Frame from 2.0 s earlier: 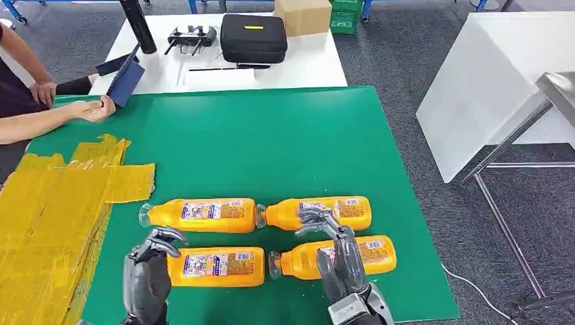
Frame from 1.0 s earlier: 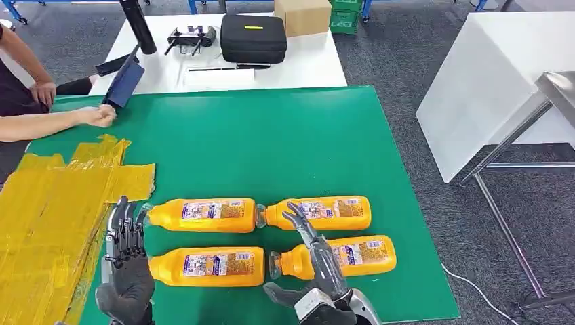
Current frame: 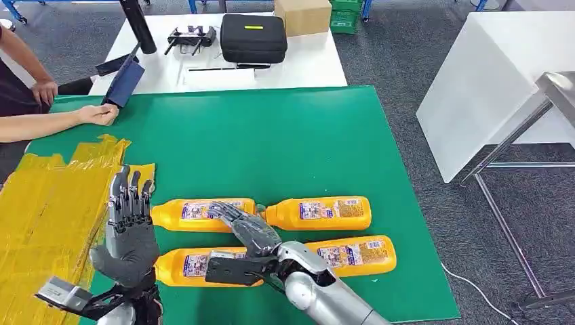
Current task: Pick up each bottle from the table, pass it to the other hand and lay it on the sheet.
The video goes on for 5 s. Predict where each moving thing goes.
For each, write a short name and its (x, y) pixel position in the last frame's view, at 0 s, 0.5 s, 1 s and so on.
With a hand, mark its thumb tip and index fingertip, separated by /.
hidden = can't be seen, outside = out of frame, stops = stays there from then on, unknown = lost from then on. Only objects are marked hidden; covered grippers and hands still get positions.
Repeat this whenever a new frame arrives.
orange detergent bottle: (205, 267) (205, 267) (205, 267) (203, 267) (202, 267) (202, 266) (206, 271) (208, 275) (211, 274) (213, 258) (222, 249)
orange detergent bottle: (337, 258) (337, 258) (337, 258) (335, 257) (334, 257) (333, 258) (336, 259) (340, 261) (342, 262) (344, 261) (349, 262)
left robot hand: (93, 252)/(124, 166) (102, 241)/(132, 160) (109, 233)/(140, 159) (110, 229)/(140, 156) (98, 232)/(129, 158) (89, 228)/(118, 158) (85, 220)/(111, 153) (86, 215)/(110, 148) (87, 212)/(111, 146) (36, 235)/(45, 185) (42, 248)/(53, 204)
right robot hand: (225, 265)/(209, 210) (216, 269)/(199, 219) (212, 300)/(188, 245) (211, 292)/(184, 255) (209, 289)/(182, 259) (210, 289)/(183, 258) (217, 289)/(192, 260) (221, 290)/(198, 262) (224, 290)/(203, 258) (225, 280)/(217, 240) (226, 278)/(233, 232)
human hand on the right: (109, 108)/(116, 106) (109, 108)/(116, 106) (109, 108)/(116, 106) (107, 110)/(114, 107) (107, 113)/(114, 111) stops
human hand on the left: (39, 102)/(49, 106) (39, 102)/(49, 106) (39, 102)/(49, 106) (37, 105)/(48, 108) (38, 109)/(48, 112) (38, 111)/(49, 114) (40, 112)/(51, 116) (41, 115)/(52, 118) (43, 117)/(54, 120) (44, 118)/(55, 120) (39, 113)/(50, 116)

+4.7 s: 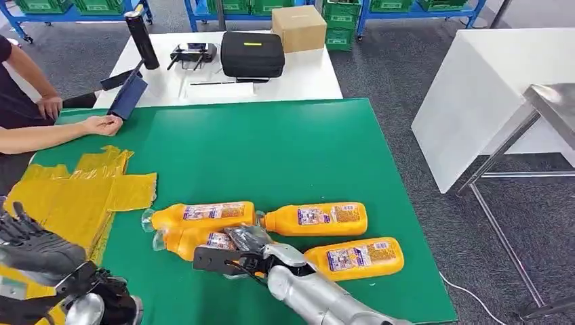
orange detergent bottle: (214, 248) (227, 250) (223, 253) (208, 258) (193, 262) (190, 264) (178, 267) (108, 214) (38, 154) (61, 174) (105, 193)
left robot hand: (2, 251)/(0, 211) (69, 246)/(89, 199) (115, 250)/(138, 197) (148, 260)/(162, 200) (180, 270)/(187, 204) (188, 273)/(194, 229) (178, 281)/(188, 237) (127, 227)/(117, 187) (63, 172)/(49, 130) (101, 187)/(104, 148) (137, 205)/(143, 170)
right robot hand: (225, 274)/(225, 230) (227, 282)/(239, 234) (222, 287)/(235, 237) (211, 291)/(219, 240) (200, 295)/(203, 243) (198, 298)/(202, 246) (190, 302)/(196, 248) (220, 268)/(223, 198) (251, 235)/(256, 173) (236, 224)/(234, 165) (208, 240)/(201, 185)
human hand on the right: (112, 119)/(119, 117) (107, 115)/(114, 112) (104, 113)/(112, 110) (104, 113)/(112, 110) (104, 112)/(112, 110) (104, 111)/(112, 109) (101, 110)/(107, 101) stops
human hand on the left: (43, 118)/(54, 120) (37, 111)/(47, 114) (34, 108)/(45, 111) stops

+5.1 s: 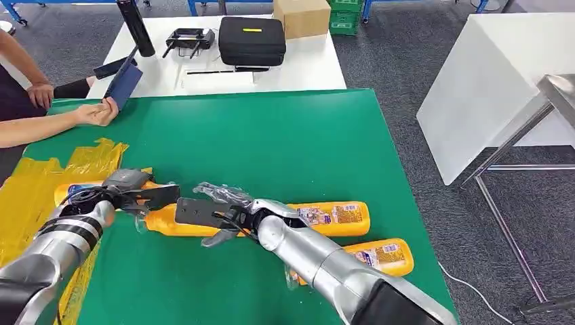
orange detergent bottle: (113, 197) (117, 205) (115, 205) (115, 200) (117, 202) (133, 176) (161, 146) (172, 126) (166, 105) (144, 85) (130, 74)
orange detergent bottle: (199, 220) (203, 219) (218, 215) (222, 233) (225, 234) (229, 215) (237, 200) (237, 189) (218, 184) (149, 221) (107, 250)
orange detergent bottle: (315, 220) (320, 219) (334, 221) (342, 221) (343, 220) (350, 221) (356, 222) stops
left robot hand: (144, 208)/(151, 174) (144, 217)/(158, 177) (146, 219)/(162, 176) (131, 214)/(131, 166) (131, 205)/(129, 156) (136, 190)/(129, 141) (118, 189)/(123, 137) (98, 220)/(120, 157) (97, 258)/(124, 185) (133, 270)/(143, 192) (153, 282)/(155, 201)
right robot hand: (202, 243)/(194, 189) (208, 263)/(199, 207) (220, 242)/(210, 206) (241, 251)/(232, 210) (243, 251)/(236, 214) (248, 240)/(248, 202) (252, 230)/(259, 191) (247, 224)/(259, 184) (231, 225)/(245, 183) (190, 256)/(196, 212) (165, 278)/(165, 233)
human hand on the right: (102, 107)/(110, 99) (102, 107)/(110, 99) (101, 107)/(108, 100) (95, 101)/(106, 101) (70, 144)/(77, 154) (68, 154)/(87, 138) (109, 133)/(127, 114) (139, 113)/(153, 115) (142, 91)/(156, 119) (131, 95)/(143, 110) (124, 97)/(136, 104)

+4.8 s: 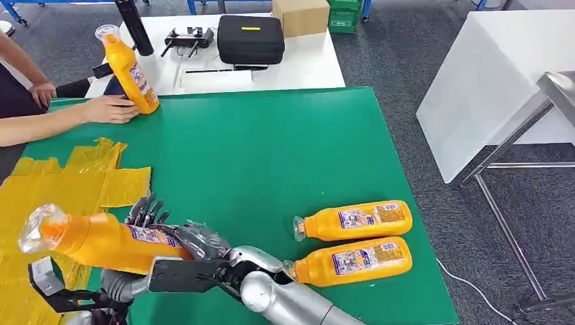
orange detergent bottle: (108, 243) (106, 259) (106, 262) (98, 255) (88, 245) (77, 236) (73, 245) (86, 256) (93, 251) (91, 242) (91, 244)
left robot hand: (155, 277)/(155, 197) (152, 289)/(155, 206) (151, 292)/(156, 210) (142, 279)/(139, 211) (130, 262)/(116, 212) (119, 246)/(94, 214) (83, 269)/(67, 231) (99, 273)/(88, 235) (105, 270)/(103, 228) (99, 264)/(103, 217) (96, 256)/(99, 206)
right robot hand: (166, 274)/(167, 229) (164, 284)/(163, 239) (164, 286)/(162, 241) (184, 278)/(185, 230) (210, 269)/(214, 216) (236, 259)/(243, 202) (284, 256)/(288, 202) (329, 268)/(320, 216) (358, 281)/(341, 231) (371, 286)/(353, 239) (374, 284)/(359, 239)

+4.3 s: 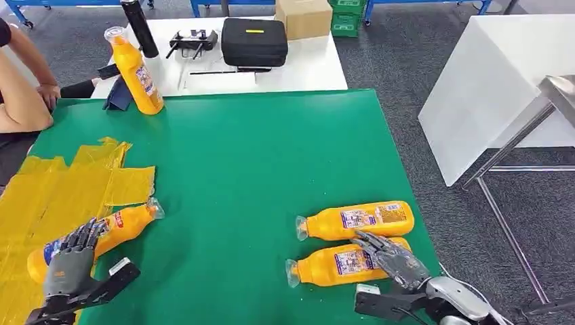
orange detergent bottle: (136, 75) (132, 78) (128, 82) (125, 84) (126, 80) (128, 76) stops
orange detergent bottle: (92, 241) (91, 243) (90, 246) (90, 248) (90, 249) (90, 250) (89, 250) (89, 201) (88, 140) (89, 92) (90, 92)
orange detergent bottle: (355, 262) (353, 259) (350, 256) (335, 250) (265, 231) (196, 211) (155, 245) (147, 251) (147, 251) (142, 240) (91, 248)
orange detergent bottle: (358, 222) (354, 220) (350, 218) (347, 217) (351, 219) stops
left robot hand: (101, 268)/(104, 222) (97, 259)/(100, 211) (94, 251)/(97, 199) (100, 248)/(102, 194) (145, 265)/(145, 210) (190, 283)/(189, 226) (180, 279)/(181, 211) (178, 275)/(177, 215) (178, 271)/(175, 223) (175, 257)/(144, 218) (107, 271)/(85, 229)
right robot hand: (370, 287)/(351, 240) (373, 285)/(357, 239) (375, 282)/(362, 238) (364, 278)/(353, 235) (295, 267)/(288, 218) (226, 256)/(222, 201) (195, 291)/(190, 237) (197, 295)/(190, 237) (207, 291)/(198, 229) (231, 271)/(226, 207) (285, 262)/(286, 198)
human hand on the right: outside outside outside outside outside outside (22, 272)/(74, 250) (44, 223)/(83, 210) (73, 161)/(95, 161) (99, 115)/(109, 123) (42, 129)/(48, 125)
human hand on the left: (43, 106)/(53, 110) (38, 110)/(48, 114) (33, 115)/(42, 119) (29, 117)/(38, 121) (31, 112)/(41, 116) (32, 107)/(43, 110) stops

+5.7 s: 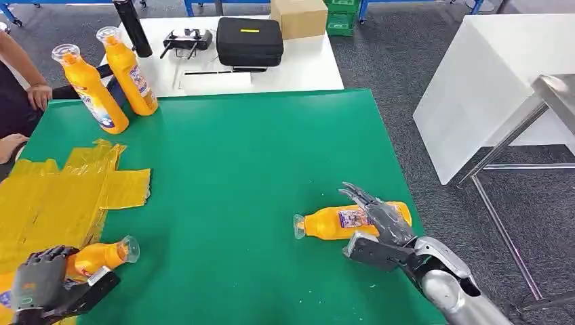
orange detergent bottle: (59, 272) (77, 246) (83, 230) (77, 239) (77, 237) (76, 239) (81, 236) (78, 239) (77, 240) stops
orange detergent bottle: (357, 221) (358, 221) (358, 221) (341, 216) (328, 221) (323, 225) (323, 223) (312, 218) (266, 220) (197, 226) (142, 231)
left robot hand: (88, 286)/(77, 250) (97, 268)/(85, 221) (90, 255)/(81, 208) (102, 248)/(93, 197) (127, 249)/(98, 198) (129, 251)/(101, 200) (137, 241)/(104, 191) (143, 261)/(125, 201) (151, 273)/(139, 209) (161, 278)/(149, 215) (168, 283)/(157, 220)
right robot hand: (344, 250)/(340, 189) (373, 241)/(366, 184) (400, 247)/(404, 205) (376, 246)/(374, 196) (346, 244)/(350, 195) (337, 246)/(339, 197) (338, 244)/(338, 202) (333, 250)/(334, 208) (296, 257)/(297, 211) (238, 264)/(238, 212) (192, 270)/(190, 213)
human hand on the right: (18, 148)/(28, 138) (25, 145)/(38, 136) (23, 142)/(35, 133) (20, 144)/(31, 136) (20, 145)/(31, 137) (19, 145)/(30, 136) (22, 145)/(34, 137) (20, 146)/(31, 138) (29, 165)/(34, 167) (46, 195)/(42, 216) (59, 220)/(49, 255)

